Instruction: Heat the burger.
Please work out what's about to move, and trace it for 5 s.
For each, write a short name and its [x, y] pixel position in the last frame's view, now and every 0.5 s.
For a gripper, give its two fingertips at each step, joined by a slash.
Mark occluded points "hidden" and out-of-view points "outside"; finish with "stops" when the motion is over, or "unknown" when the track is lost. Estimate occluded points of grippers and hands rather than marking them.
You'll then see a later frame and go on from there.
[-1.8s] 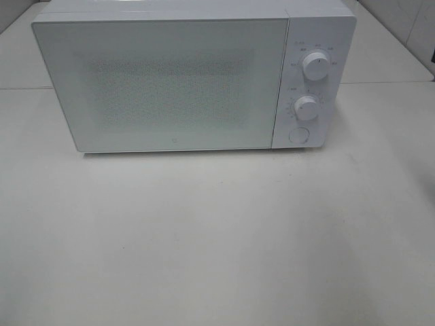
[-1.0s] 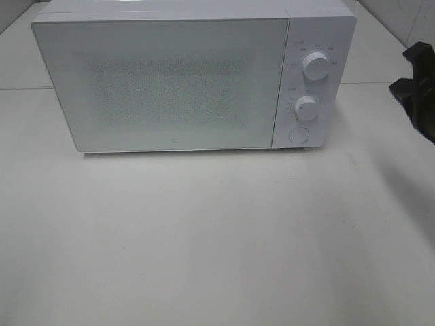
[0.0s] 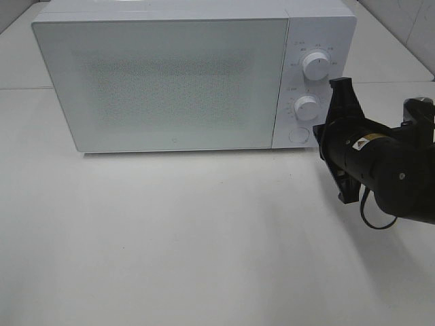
white microwave door: [167, 87] [167, 87] [167, 87] [167, 87] [167, 87] [165, 92] [150, 112] [116, 145] [101, 151] stops
right gripper: [315, 127]/[315, 131] [306, 130]/[306, 134] [297, 135]/[297, 139] [296, 135]/[297, 138] [297, 132]/[298, 136] [296, 133]/[297, 136] [294, 133]/[295, 137] [294, 133]/[295, 137] [298, 127]/[299, 130] [298, 147]/[297, 151] [297, 150]/[294, 154]

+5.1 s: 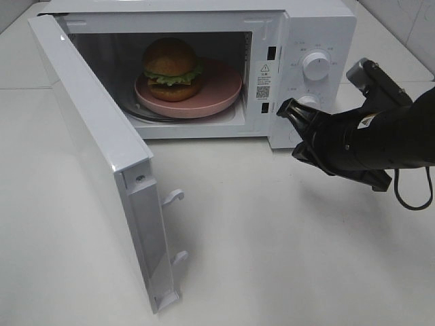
right gripper: [296, 150]/[294, 155] [300, 198]/[295, 201] [333, 168]/[326, 192] [341, 161]/[335, 195] [348, 153]/[344, 199] [326, 122]/[321, 173] [275, 95]/[273, 140] [234, 94]/[233, 134] [208, 97]/[208, 134] [195, 98]/[195, 134] [189, 100]/[189, 136]

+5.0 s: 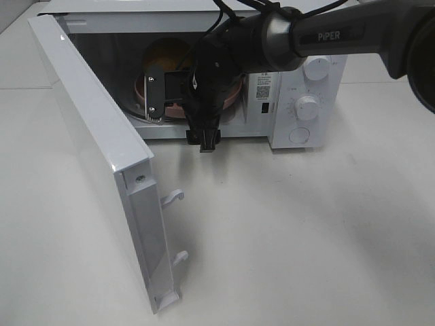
burger with lettuce: [172, 70] [172, 70] [171, 74] [169, 80] [167, 86] [166, 87] [174, 97] [209, 98] [247, 108] [292, 123] [353, 126]
pink plate: [188, 88] [188, 89] [188, 93] [188, 98] [187, 104] [186, 103] [198, 110] [233, 117] [272, 132] [320, 153] [385, 162]
right gripper: [188, 101]/[188, 136] [190, 108]/[190, 123] [190, 116]/[190, 122] [193, 122]/[193, 128] [201, 126]/[202, 132] [209, 125]/[210, 132] [233, 132]/[235, 139] [276, 140]/[277, 148] [309, 170]/[312, 181] [346, 211]/[351, 225] [374, 224]/[380, 239]

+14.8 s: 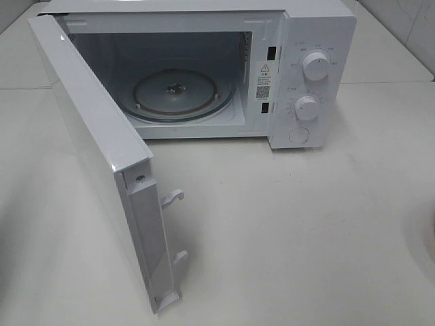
white microwave door: [101, 151] [101, 151] [102, 150] [135, 131] [167, 90] stops
left gripper: outside outside [59, 100]/[62, 104] [88, 97]/[91, 101] [135, 86]/[139, 89] [176, 67]/[179, 70] [221, 71]/[224, 73] [232, 65]/[235, 67] [210, 73]/[213, 76] [182, 88]/[187, 91] [84, 106]/[89, 109]

